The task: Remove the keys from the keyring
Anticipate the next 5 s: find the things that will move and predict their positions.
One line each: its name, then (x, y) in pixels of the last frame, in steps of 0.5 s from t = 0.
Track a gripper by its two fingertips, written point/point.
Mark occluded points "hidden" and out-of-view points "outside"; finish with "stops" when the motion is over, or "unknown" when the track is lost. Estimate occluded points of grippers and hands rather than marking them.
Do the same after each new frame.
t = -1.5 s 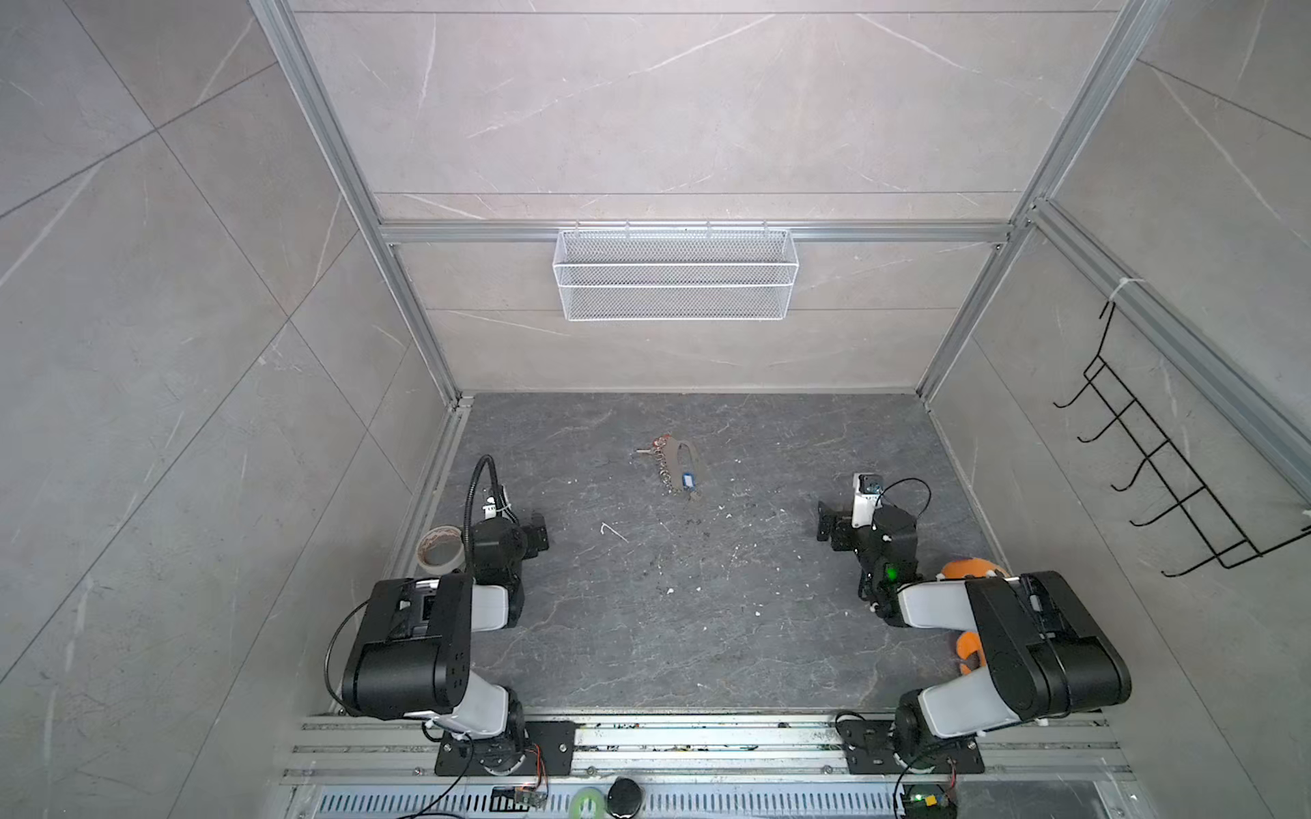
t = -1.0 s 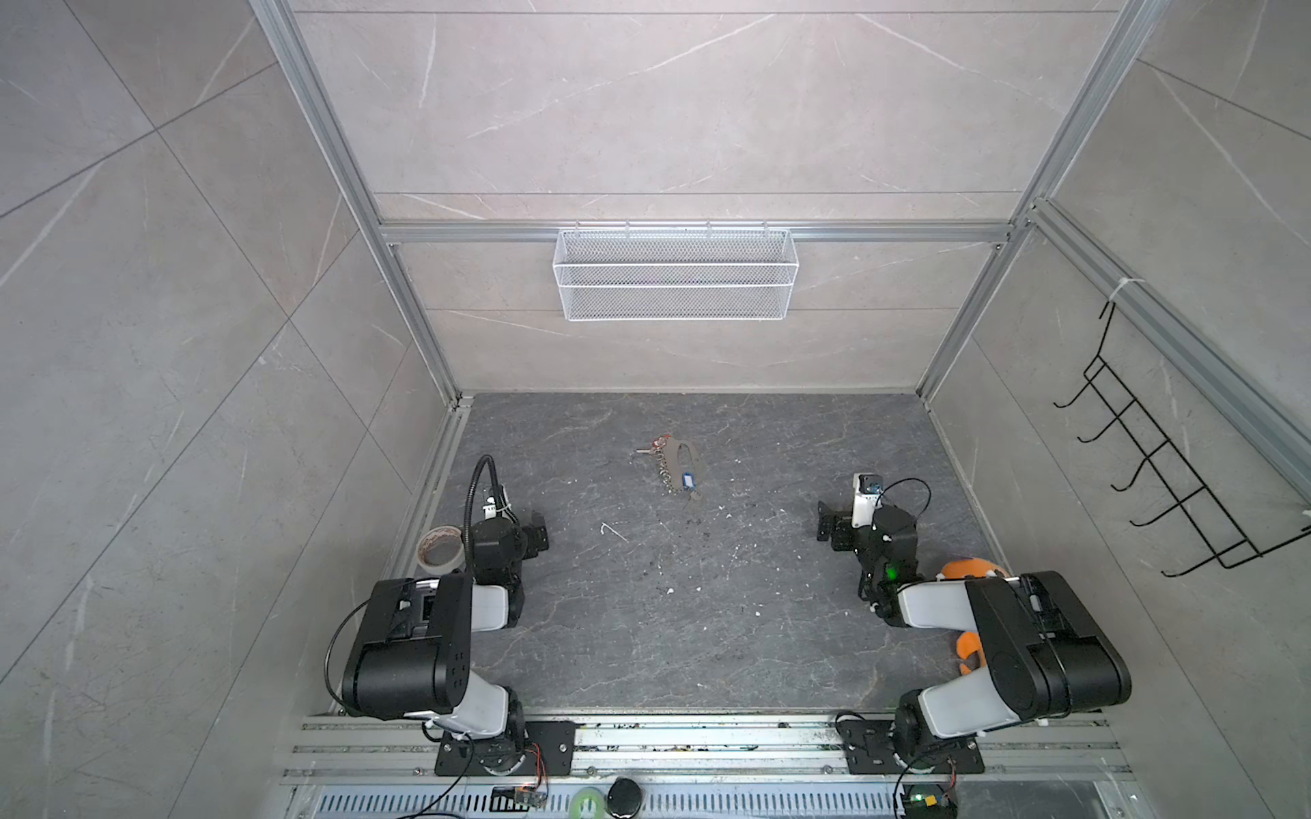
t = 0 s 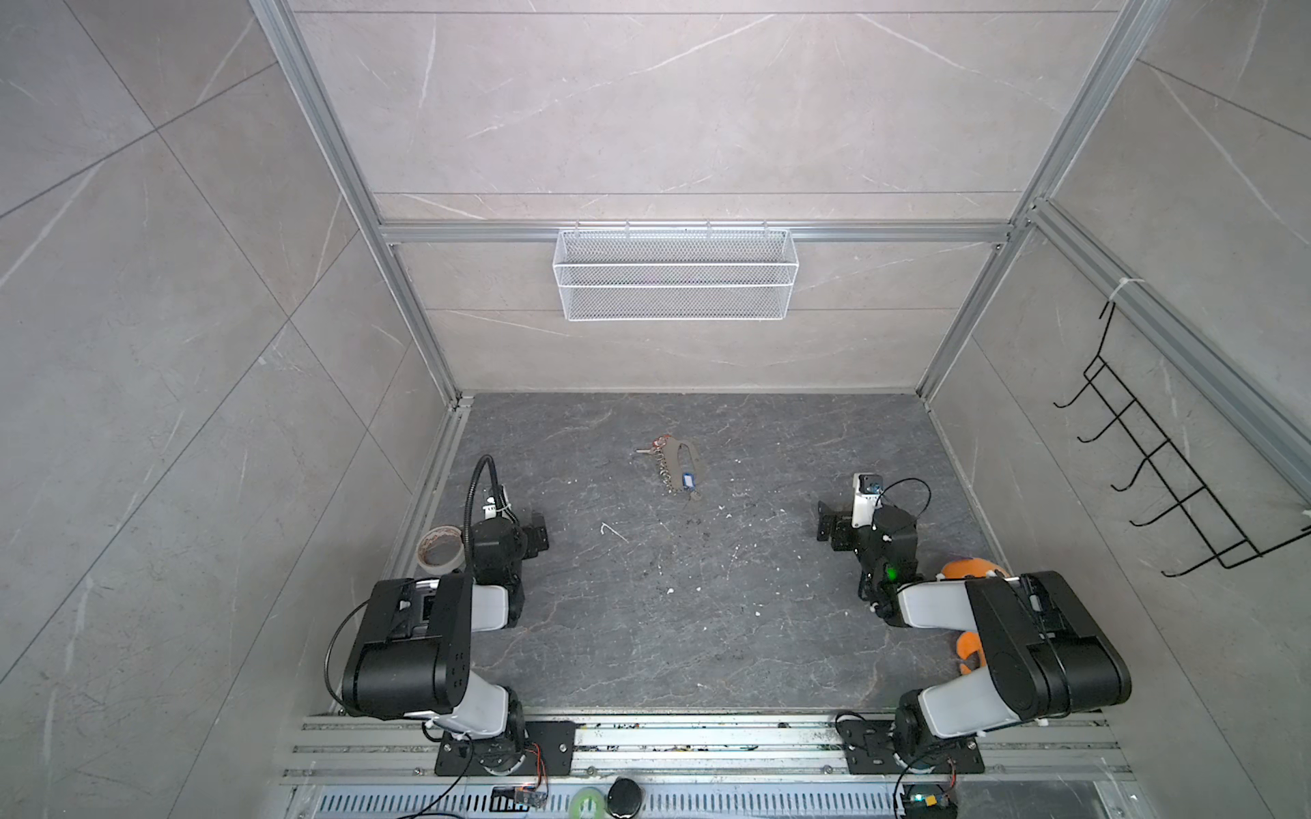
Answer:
metal keyring plate with small rings: (674, 463) (674, 463) (674, 463) (674, 463) (674, 463) (674, 463) (674, 463) (675, 464) (684, 488) (705, 545) (711, 557)
key with red tag: (651, 446) (651, 446) (651, 446) (651, 446) (651, 446) (651, 446) (651, 446) (652, 448) (655, 466) (671, 511) (674, 522)
key with blue tag: (688, 483) (688, 483) (688, 483) hidden hidden hidden hidden hidden hidden hidden (720, 578)
robot's left gripper: (487, 523)/(536, 514) (481, 498)/(532, 489) (493, 464)/(536, 444) (519, 482)/(541, 445) (533, 478)/(543, 460) (554, 499)/(564, 483) (557, 500)/(567, 484) (558, 500)/(568, 485) (564, 504)/(575, 488) stops
robot's right gripper: (821, 504)/(867, 503) (823, 494)/(871, 493) (839, 452)/(884, 474) (769, 469)/(808, 479) (681, 471)/(704, 469) (670, 485)/(687, 479) (674, 490)/(688, 482) (683, 492)/(686, 490) (703, 517)/(703, 517) (719, 575)/(719, 575) (705, 574)/(725, 564)

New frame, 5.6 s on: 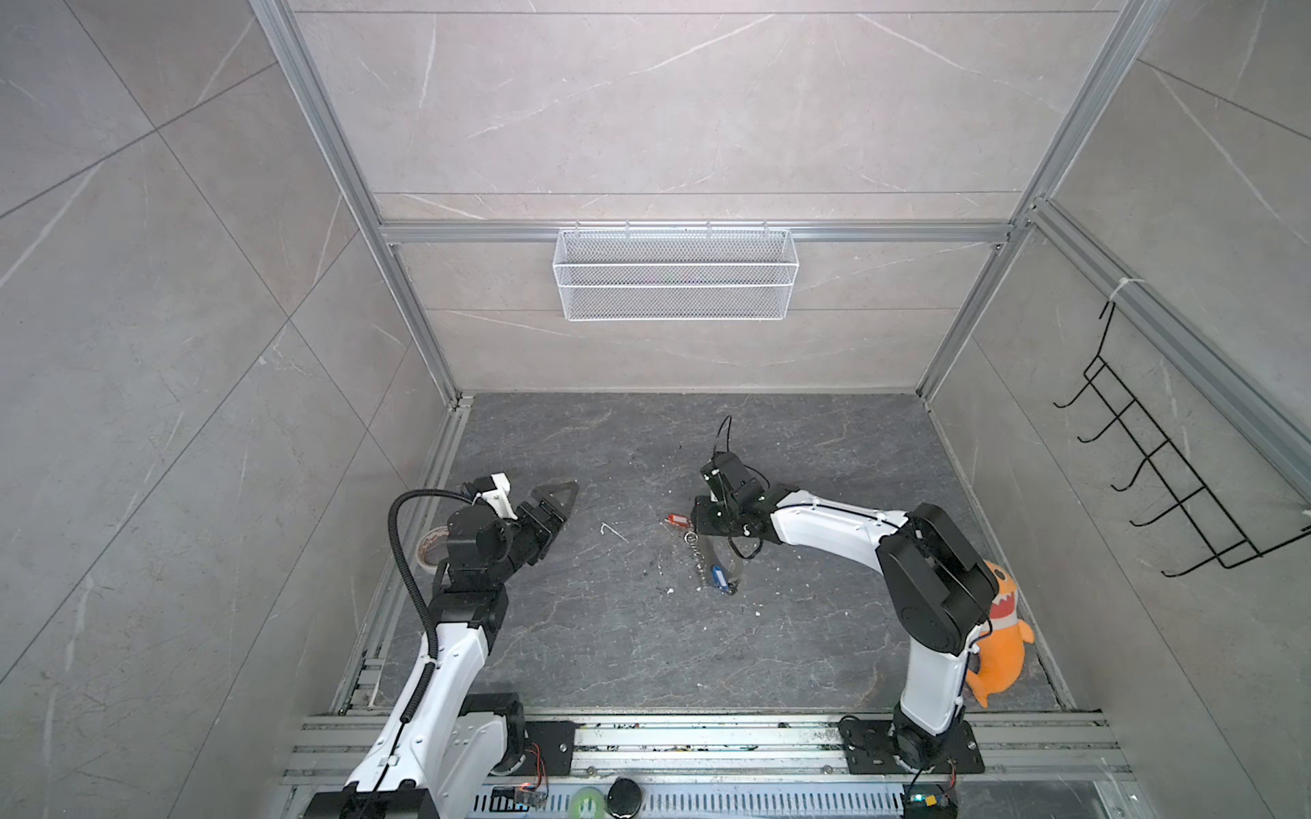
metal keyring plate with small rings: (713, 557) (712, 557) (710, 556) (704, 547) (692, 508) (690, 485) (686, 475) (686, 475) (686, 479) (682, 467) (662, 462)
key with red tag: (674, 522) (674, 522) (673, 522) (673, 513) (680, 479) (682, 485) (682, 487) (680, 488) (677, 489) (674, 485) hidden
key with blue tag: (723, 579) (722, 579) (721, 579) (714, 574) (676, 547) hidden hidden hidden hidden hidden hidden
robot's left gripper: (562, 513)/(577, 487) (564, 517)/(579, 490) (565, 518)/(580, 491) (565, 517)/(580, 491) (582, 504)/(594, 481) (655, 482)/(673, 476) (670, 500)/(687, 498) (677, 497)/(687, 497) (683, 496)/(683, 496) (678, 488)/(678, 488) (658, 478)/(659, 478)
robot's right gripper: (692, 518)/(708, 519) (688, 554)/(707, 550) (689, 560)/(703, 554) (698, 554)/(698, 554) (691, 502)/(691, 502) (684, 475)/(684, 475) (686, 476)/(686, 476) (683, 474)/(683, 474) (684, 479)/(684, 479) (681, 468)/(699, 459) (674, 493)/(690, 480)

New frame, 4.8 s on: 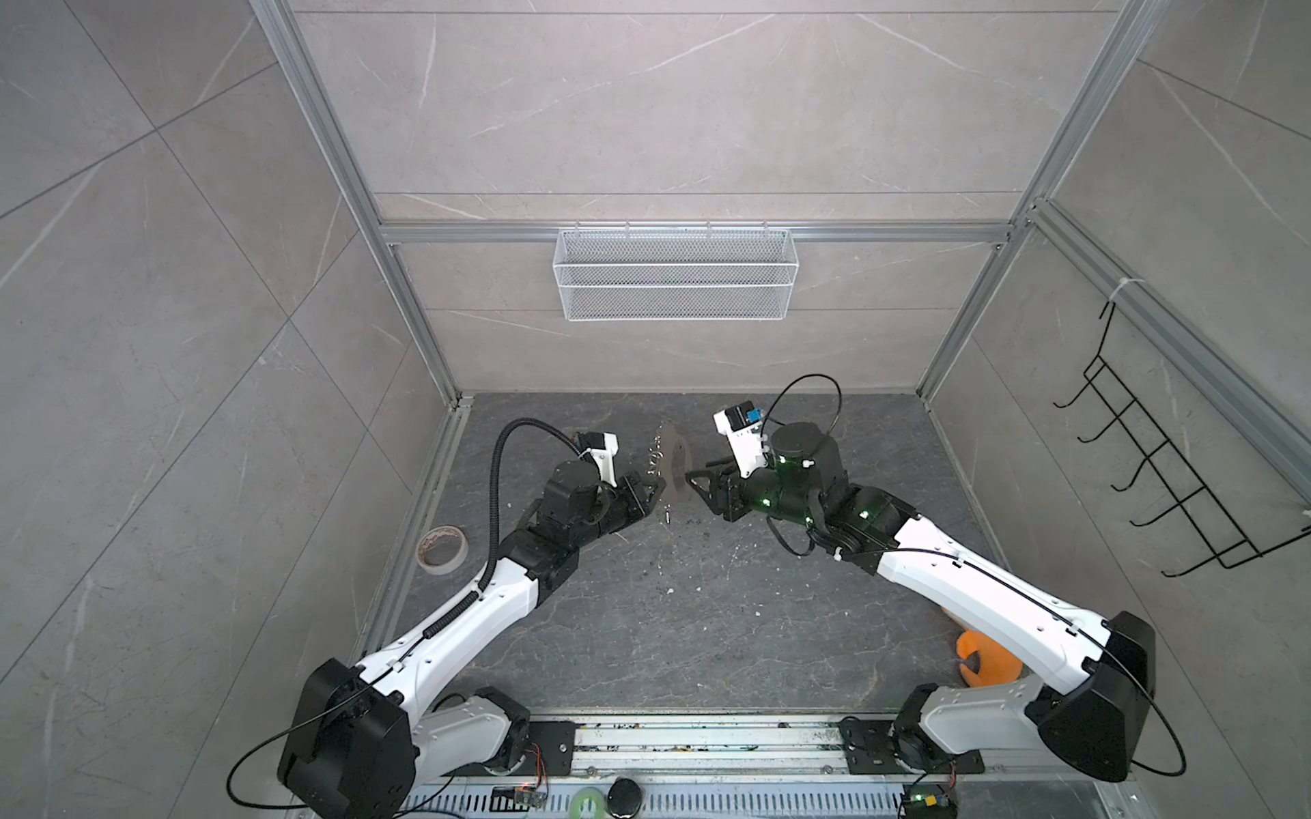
metal keyring plate with small rings: (670, 461) (651, 463) (648, 461) (646, 459) stops
robot's left gripper: (666, 479)/(666, 479) (651, 477)/(651, 476) (645, 474)/(645, 474) stops
robot's right gripper: (686, 477)/(705, 467) (659, 513)/(672, 501) (656, 513)/(666, 504) (652, 510)/(659, 504) (648, 502)/(653, 498) (651, 499)/(651, 499) (651, 498)/(651, 498) (647, 501)/(655, 495) (646, 502)/(653, 497) stops

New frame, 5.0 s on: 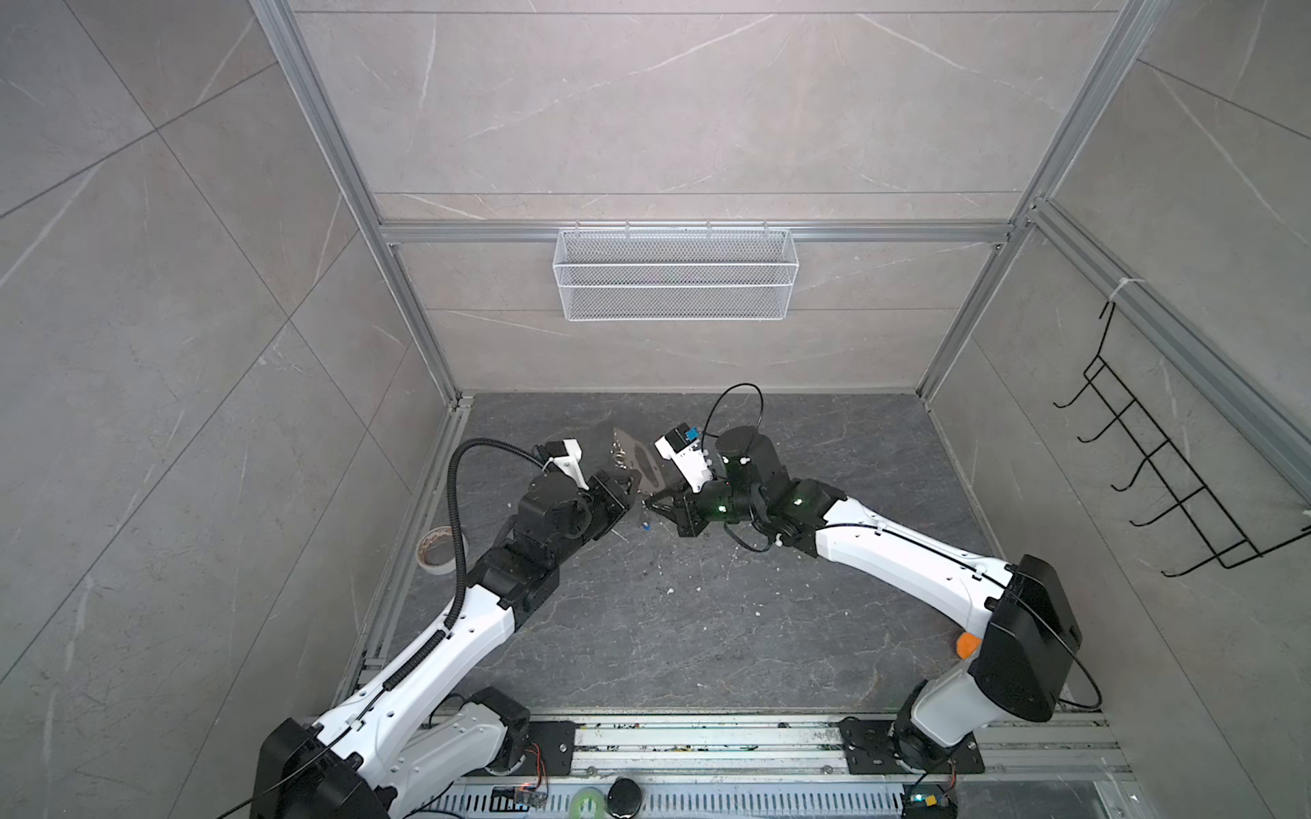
metal keyring plate with small rings: (637, 465) (672, 491) (672, 516) (694, 549) (697, 542) (699, 541) (696, 538) (692, 553) (688, 536) (686, 528) (684, 520)
key with red tag: hidden (662, 491) (660, 536) (690, 602) (690, 576) (701, 581) (694, 575) (705, 616) (676, 584) (691, 581) (707, 579)
key with blue tag: (645, 522) hidden hidden hidden hidden hidden hidden (703, 530) hidden hidden hidden
robot's left gripper: (639, 475)/(642, 471) (613, 493)/(628, 481) (633, 501)/(652, 496) (666, 518)/(677, 518) (658, 499)/(672, 506) (684, 496)/(689, 503) (687, 500)/(691, 505) (691, 502)/(693, 504) (691, 495)/(691, 495) (679, 478)/(679, 478) (674, 477)/(674, 477)
robot's right gripper: (648, 503)/(648, 503) (669, 512)/(669, 512) (677, 528)/(677, 528) (684, 525)/(684, 525) (696, 510)/(696, 510) (696, 511)/(696, 511) (693, 509)/(693, 509) (693, 510)/(693, 510) (691, 509)/(693, 498) (705, 484)/(709, 469) (690, 464)/(690, 455)

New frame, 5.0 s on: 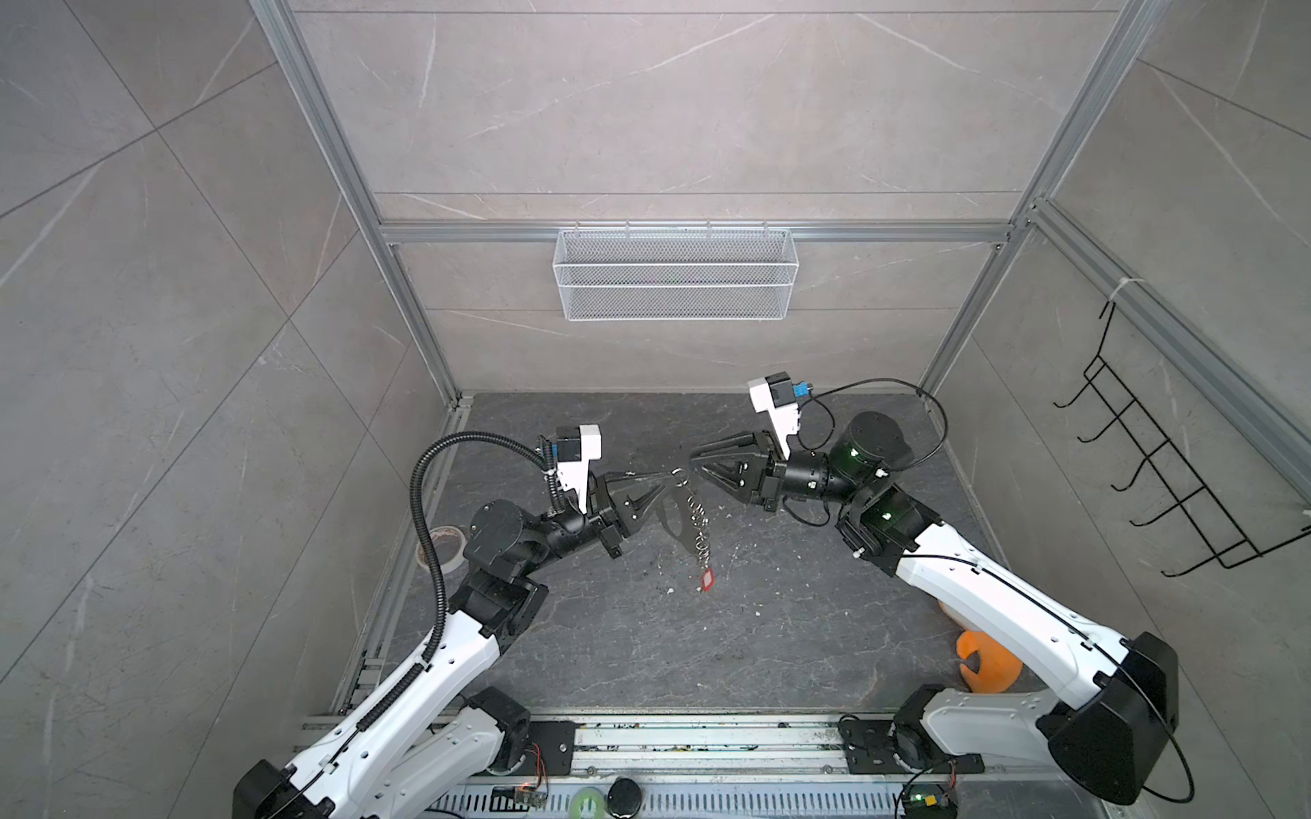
metal keyring plate with small rings: (684, 520) (680, 524) (672, 534) (674, 548) (677, 557) stops
key with red tag: (707, 579) (680, 579) (666, 584) (668, 600) (673, 608) (685, 608) stops
robot's left gripper: (674, 477)/(674, 477) (673, 480)/(673, 480) (671, 498)/(671, 498) (674, 516)/(674, 516) (676, 520)/(676, 520) stops
robot's right gripper: (690, 464)/(690, 455) (685, 478)/(685, 467) (704, 487)/(707, 476) (703, 503)/(704, 491) (704, 517)/(702, 500) (695, 544)/(693, 524) (690, 524)/(687, 505) (684, 521)/(682, 511) stops

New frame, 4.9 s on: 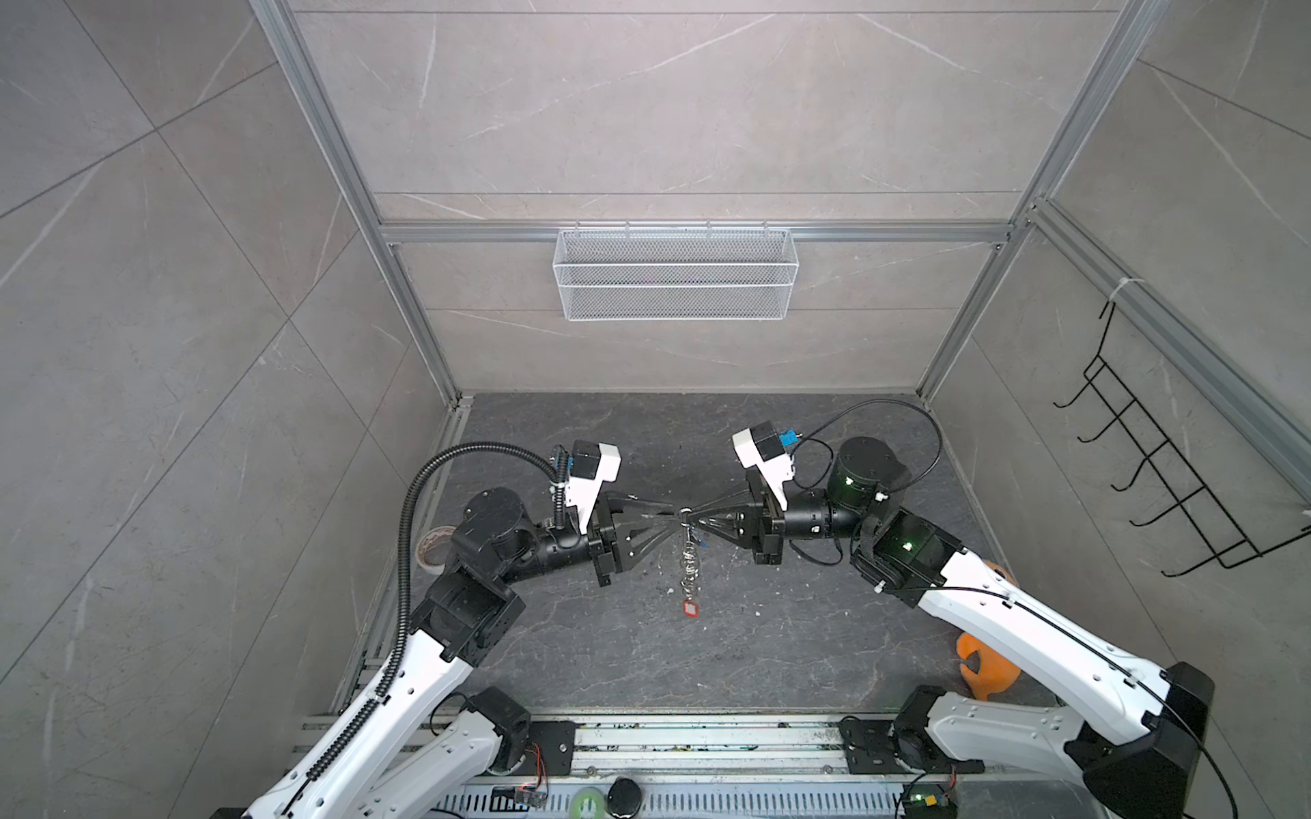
robot's left gripper: (676, 510)/(681, 523) (684, 516)/(685, 521) (687, 516)/(687, 516) (682, 520)/(682, 520) (679, 521)/(679, 521) (678, 519)/(678, 519) (680, 517)/(680, 517) (680, 519)/(680, 519) (680, 519)/(680, 519) (679, 530)/(679, 530) (681, 541)/(681, 541)
robot's right gripper: (687, 517)/(687, 517) (687, 516)/(687, 516) (688, 514)/(688, 514) (712, 516)/(714, 495) (708, 539)/(711, 520) (695, 551)/(698, 531) (682, 550)/(687, 529) (684, 537)/(690, 516) (687, 528)/(687, 527) (695, 535)/(695, 535) (699, 539)/(699, 539)

